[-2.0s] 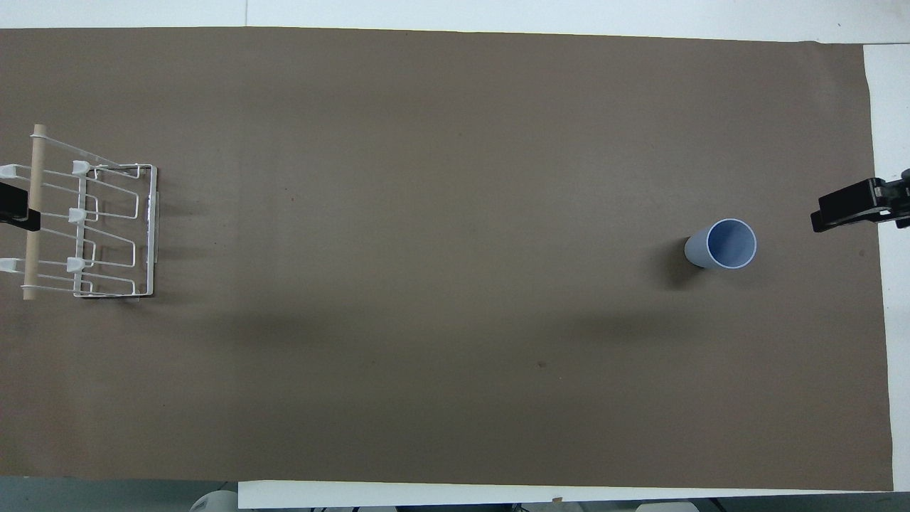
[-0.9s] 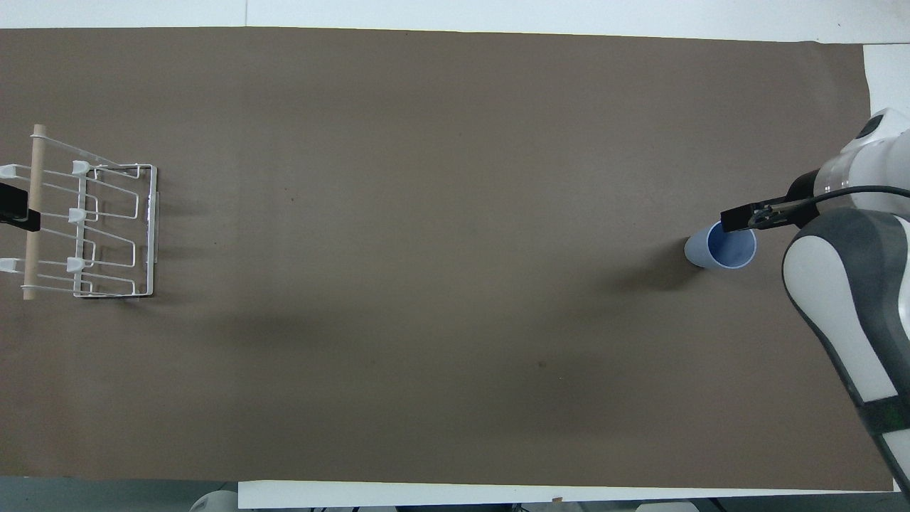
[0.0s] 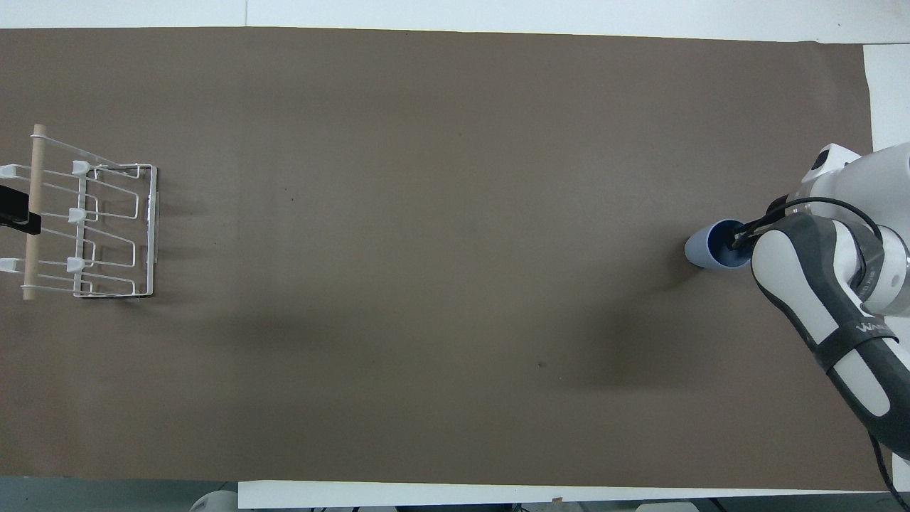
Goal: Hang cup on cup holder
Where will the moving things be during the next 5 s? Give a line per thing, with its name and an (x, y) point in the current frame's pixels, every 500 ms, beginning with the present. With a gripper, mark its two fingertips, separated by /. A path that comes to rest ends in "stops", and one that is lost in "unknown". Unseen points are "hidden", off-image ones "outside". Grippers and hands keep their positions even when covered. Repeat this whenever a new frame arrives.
blue cup: (721, 245) (708, 238) (589, 229) (460, 228) (331, 226) stops
left gripper: (41, 218)/(40, 232) (46, 230)/(44, 244) (77, 229)/(57, 253) (117, 221)/(73, 259) (156, 213)/(88, 265) (163, 207)/(98, 262) (170, 201)/(109, 260) (177, 199)/(116, 259) (190, 204)/(124, 261) (216, 178)/(180, 255) (265, 184)/(252, 266)
right gripper: (725, 238)/(735, 247) (712, 231)/(722, 242) (599, 225)/(606, 239) (475, 230)/(481, 244) (351, 235)/(355, 249) stops

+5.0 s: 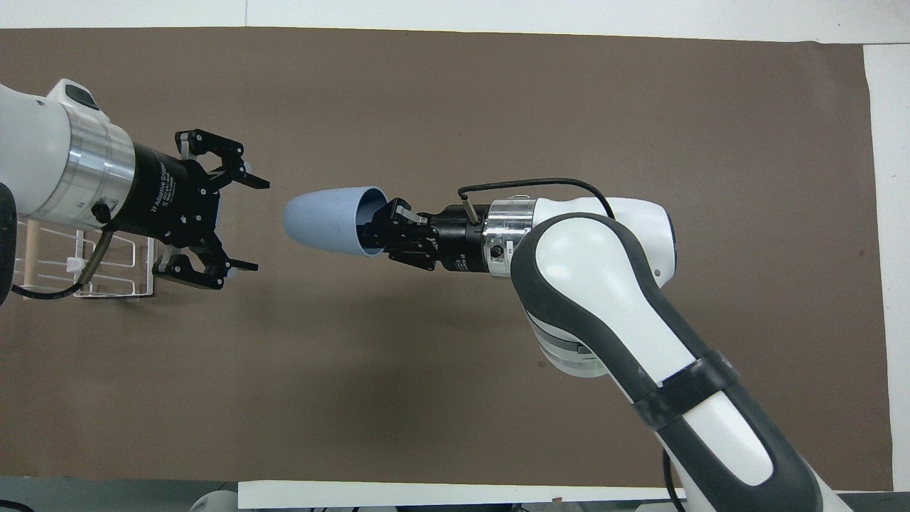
blue cup: (336, 222) (332, 223) (335, 224) (305, 223) (243, 222) hidden (11, 121) (37, 129) (74, 157) (105, 179) (105, 179)
left gripper: (269, 185)/(257, 267) (313, 188)/(302, 270) (344, 190)/(335, 262) (317, 189)/(305, 256) (253, 189)/(236, 252) (105, 166)/(94, 217) (25, 100)/(14, 159) (45, 106)/(26, 160) (72, 121)/(57, 174) (71, 111)/(64, 168) outside
right gripper: (355, 230)/(360, 245) (351, 233)/(355, 247) (353, 233)/(358, 247) (377, 211)/(379, 225) (418, 169)/(417, 183) (606, 167)/(605, 182) (763, 194)/(764, 208) (851, 213)/(854, 230) stops

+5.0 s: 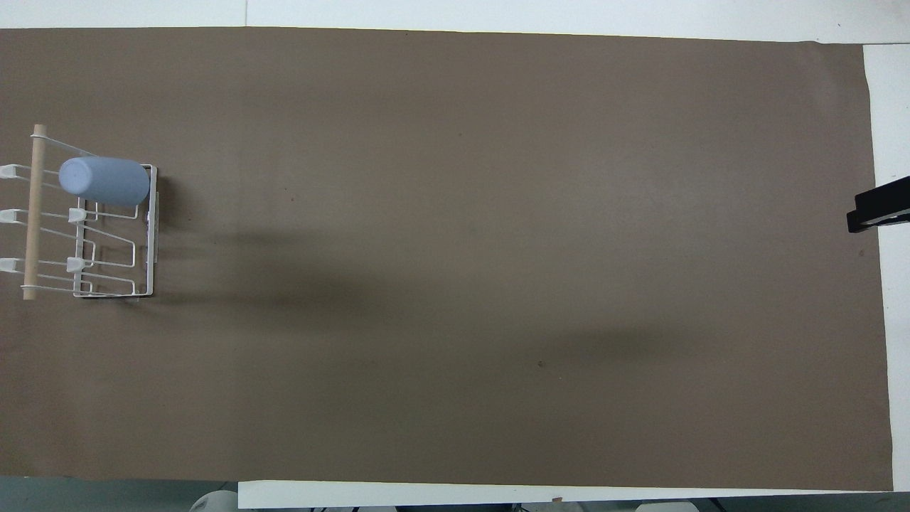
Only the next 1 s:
left gripper: outside (10, 173)/(9, 182) (85, 171)/(88, 183)

